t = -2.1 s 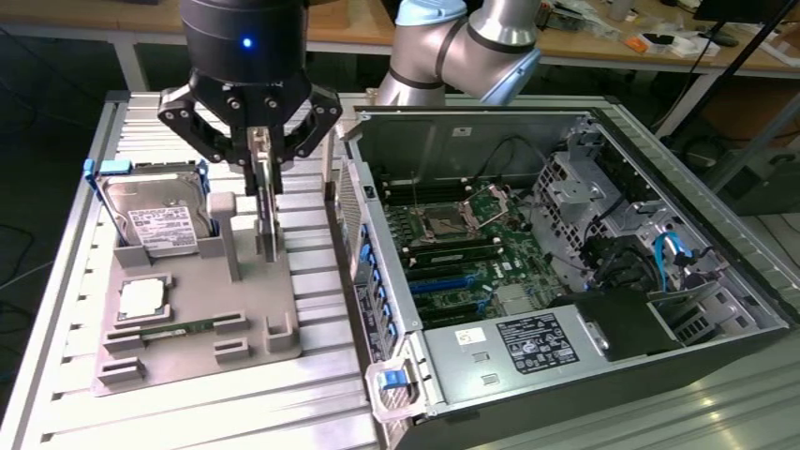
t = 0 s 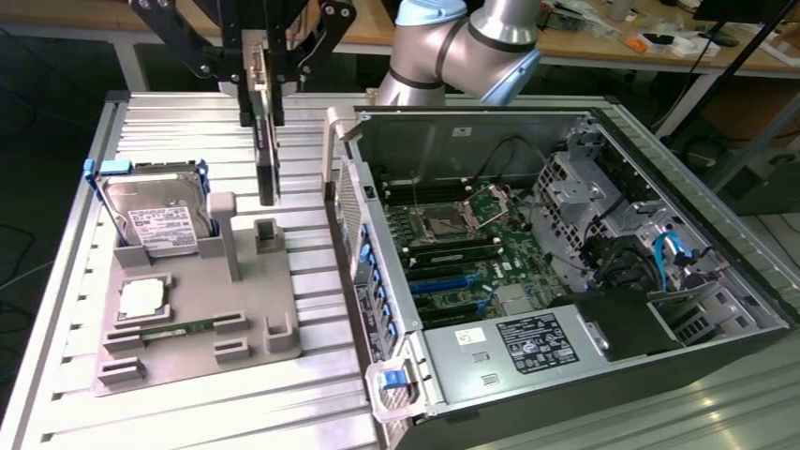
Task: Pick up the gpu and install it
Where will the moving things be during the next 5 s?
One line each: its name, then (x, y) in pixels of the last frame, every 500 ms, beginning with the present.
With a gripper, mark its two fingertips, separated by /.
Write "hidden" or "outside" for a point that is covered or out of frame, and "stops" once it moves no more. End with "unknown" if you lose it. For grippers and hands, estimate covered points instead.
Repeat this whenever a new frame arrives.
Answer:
graphics card with metal bracket: (264, 131) (272, 130) (280, 130) (290, 129) (307, 129) (320, 129) (331, 129) (342, 129) (356, 129) (372, 129) (387, 129)
gripper: (274, 120)/(251, 121) (281, 120)/(259, 120) (291, 119)/(269, 120) (299, 119)/(277, 120) (314, 119)/(293, 120) (329, 119)/(308, 119) (343, 118)/(323, 119) (354, 118)/(334, 119) (367, 118)/(347, 119) (383, 118)/(364, 118) (401, 118)/(382, 118)

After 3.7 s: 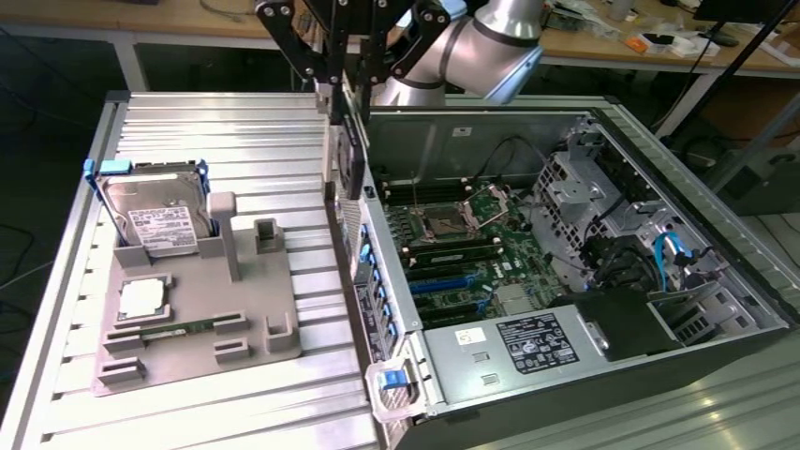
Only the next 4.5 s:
graphics card with metal bracket: (346, 129) (362, 129) (378, 129) (394, 129) (409, 129) (423, 128) (439, 127) (460, 126) (476, 125) (488, 124)
gripper: (359, 118)/(339, 119) (374, 118)/(354, 119) (390, 118)/(371, 118) (407, 118)/(389, 118) (424, 117)/(406, 118) (438, 117)/(421, 118) (452, 117)/(434, 118) (472, 117)/(455, 118) (490, 117)/(474, 117) (511, 116)/(495, 117)

